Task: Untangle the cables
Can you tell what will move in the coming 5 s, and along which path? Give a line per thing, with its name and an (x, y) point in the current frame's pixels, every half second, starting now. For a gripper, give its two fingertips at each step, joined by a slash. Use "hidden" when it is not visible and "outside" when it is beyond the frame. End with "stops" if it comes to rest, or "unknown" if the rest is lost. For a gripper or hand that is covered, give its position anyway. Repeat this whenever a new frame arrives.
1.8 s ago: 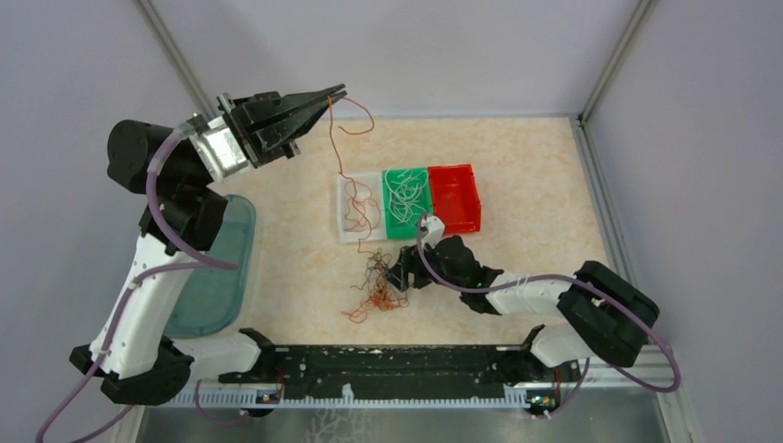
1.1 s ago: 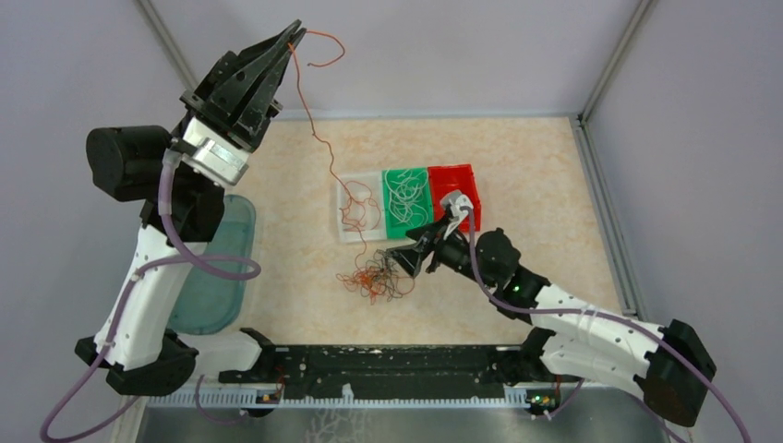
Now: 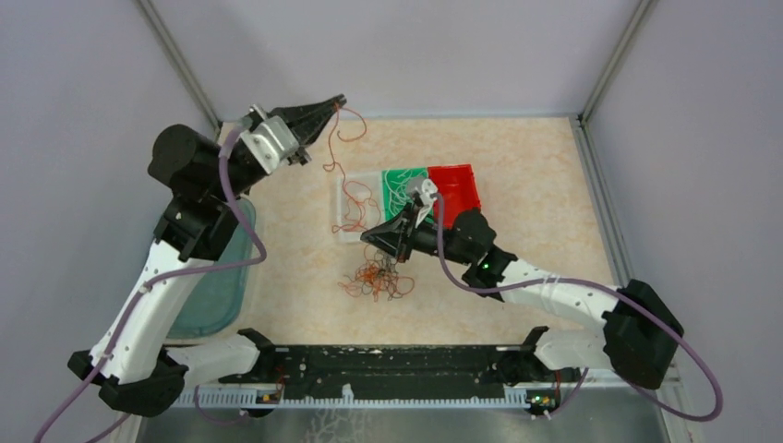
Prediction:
long orange cable: (352, 213) (368, 241) (382, 266) (382, 265) (383, 264) (381, 257) (380, 247) (380, 233) (379, 202) (367, 145) (363, 129)
short orange cable: (362, 285) (369, 281) (374, 278) (378, 280) (382, 283) (378, 282) (371, 283) (366, 282) (356, 286) (368, 293) (371, 293)
black cable tangle: (382, 273) (382, 273) (382, 273) (380, 274) (379, 276) (381, 288) (384, 298) (387, 290) (386, 291) (390, 297) (391, 298)
robot's left gripper: (345, 97)/(345, 97) (371, 212)/(371, 212) (379, 244)/(379, 245) (380, 237)/(380, 243) (382, 244)/(382, 244) (381, 229)/(381, 229) (380, 221)/(380, 221) (381, 215)/(381, 215) (378, 188)/(378, 188) (367, 139)/(367, 139) (349, 96)/(349, 96)
robot's right gripper: (361, 235)/(361, 235) (379, 222)/(379, 222) (374, 224)/(374, 224) (367, 224)/(367, 223) (361, 222)/(362, 220) (392, 223)/(403, 197) (400, 257)/(412, 237) (365, 243)/(370, 231) (369, 256)/(372, 251) (369, 267)/(374, 262) (373, 270)/(382, 260)

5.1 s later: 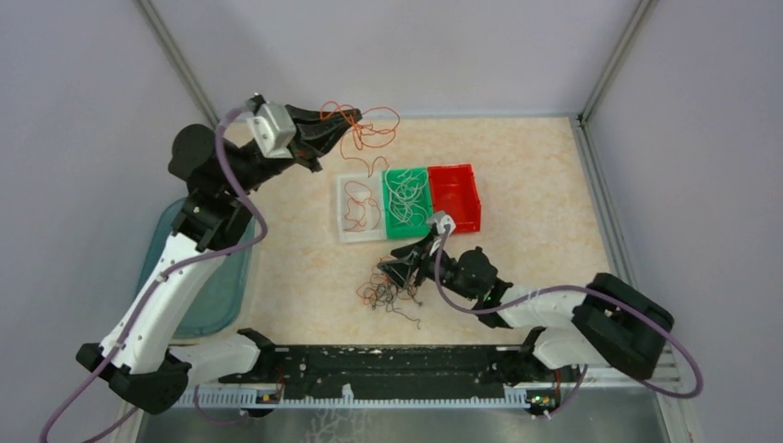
long orange cable: (363, 132) (367, 147) (366, 178) (360, 198) (360, 209) (361, 214) (361, 214) (359, 211) (355, 202) stops
robot's left gripper: (359, 111)/(359, 111) (365, 141)/(365, 141) (366, 166)/(366, 166) (353, 192)/(353, 192) (353, 196)/(357, 207) (355, 168)/(364, 200) (344, 179)/(356, 208) (330, 188)/(346, 210) (325, 166)/(346, 192) (353, 235)/(359, 267) (361, 266)/(362, 294)
robot's right gripper: (378, 263)/(390, 251) (416, 236)/(432, 229) (425, 237)/(442, 232) (427, 231)/(443, 226) (427, 231)/(443, 226) (429, 233)/(445, 227) (429, 234)/(445, 229) (424, 241)/(439, 235) (406, 256)/(422, 249) (391, 282)/(404, 273) (405, 281)/(417, 275)

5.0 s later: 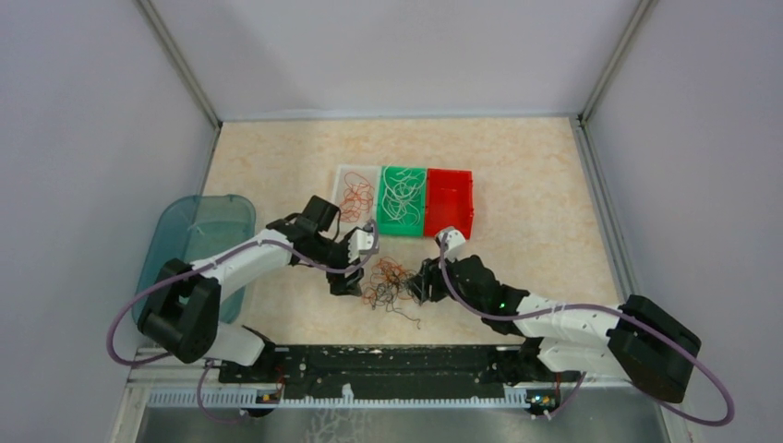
long orange cable: (390, 277) (390, 277) (390, 277) (386, 259) (388, 242) (386, 223) (371, 181) (351, 139) (326, 85) (351, 97) (376, 109)
short orange cable: (372, 291) (373, 290) (373, 289) (385, 277) (393, 269) (393, 269) (386, 258) (375, 259) (386, 254) stops
robot's left gripper: (361, 266)/(362, 294) (366, 274)/(366, 295) (363, 281)/(363, 283) (365, 240)/(365, 240) (369, 202)/(369, 202) (366, 175)/(366, 175) (346, 104)/(346, 104) (326, 42)/(326, 42) outside outside (343, 40)/(343, 40)
robot's right gripper: (405, 280)/(417, 275) (409, 273)/(420, 268) (412, 271)/(422, 266) (402, 262)/(419, 252) (375, 235)/(395, 215) (369, 228)/(386, 211) (361, 242)/(373, 229) (356, 249)/(367, 238) (373, 270)/(384, 261) (384, 270)/(397, 261) (399, 250)/(415, 240)

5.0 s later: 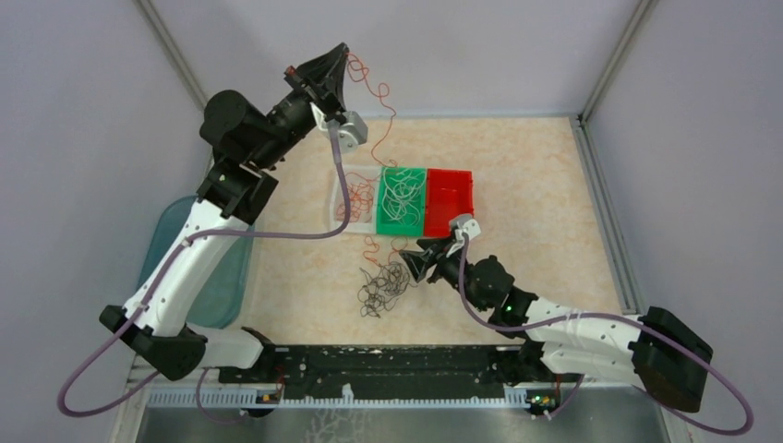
long orange cable: (378, 110) (361, 146) (352, 146) (355, 175) (354, 186) (354, 189) (356, 192) stops
robot's left gripper: (344, 45)/(344, 45) (333, 81)/(333, 81) (319, 80)/(319, 80) (328, 127)/(328, 127) (306, 134)/(306, 134) (300, 138)/(300, 138) (320, 161)/(320, 161) (349, 188)/(349, 188) (356, 196)/(356, 201) (349, 148)/(354, 184) (329, 130)/(348, 163)
robot's right gripper: (401, 250)/(416, 240) (409, 249)/(426, 241) (411, 249)/(426, 241) (411, 249)/(426, 242) (412, 250)/(427, 242) (412, 250)/(427, 243) (415, 248)/(430, 241) (420, 249)/(435, 243) (425, 249)/(439, 244) (416, 253)/(434, 247) (385, 241)/(395, 237)

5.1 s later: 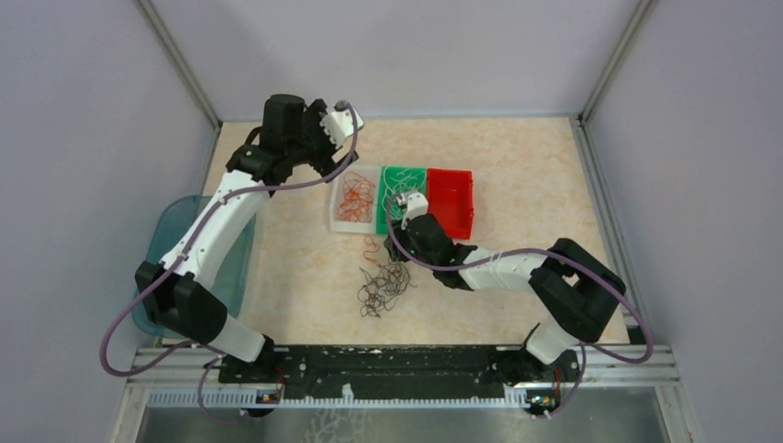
short orange cable: (382, 251) (379, 256) (370, 247) (347, 230) (350, 210) (351, 194) (352, 194) (352, 208) stops
robot's left gripper: (325, 130)/(346, 162) (307, 111)/(337, 140) (303, 134)/(330, 160) (294, 149)/(319, 173) (269, 144)/(300, 158) (263, 141)/(293, 152) (259, 142)/(289, 153) (257, 142)/(287, 152) (261, 148)/(289, 159) (268, 155)/(294, 169) (328, 208)/(342, 232)
robot's right gripper: (385, 243)/(395, 239) (388, 251)/(394, 248) (379, 223)/(380, 223) (352, 177)/(352, 177) (346, 168)/(346, 167) (343, 151)/(344, 150) (340, 153)/(341, 153) (346, 202)/(349, 200) (337, 179)/(350, 169) (374, 209)/(406, 193) (403, 265)/(425, 258)

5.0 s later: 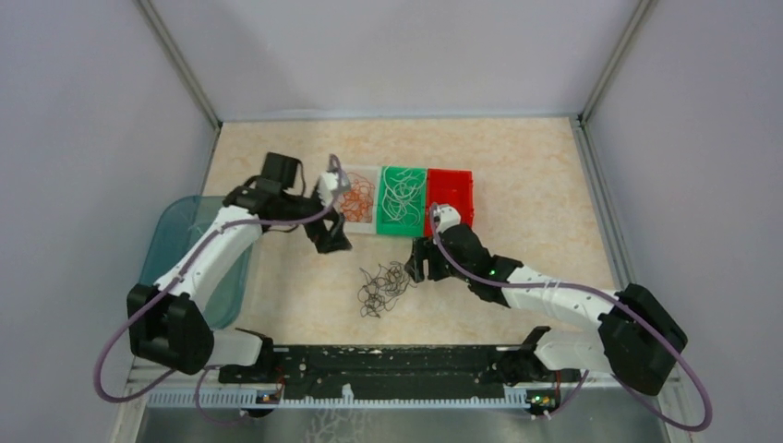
black cable tangle: (384, 289) (384, 289) (384, 289) (384, 289) (384, 289) (384, 288) (388, 279) (391, 274) (388, 272) (385, 268) (384, 256)
robot's left gripper: (337, 218)/(349, 244) (373, 262)/(383, 285) (377, 266)/(386, 279) (379, 266)/(382, 271) (370, 264)/(377, 275) (372, 264)/(373, 265) (382, 233)/(382, 233) (383, 242)/(383, 242) (386, 231)/(386, 231) (383, 203)/(383, 203) (364, 135)/(364, 135)
robot's right gripper: (405, 266)/(427, 259) (422, 249)/(445, 245) (429, 245)/(452, 242) (429, 244)/(451, 242) (430, 244)/(451, 242) (431, 243)/(452, 241) (416, 244)/(438, 235) (388, 248)/(409, 230) (375, 235)/(396, 220) (375, 241)/(393, 231) (379, 256)/(397, 247)

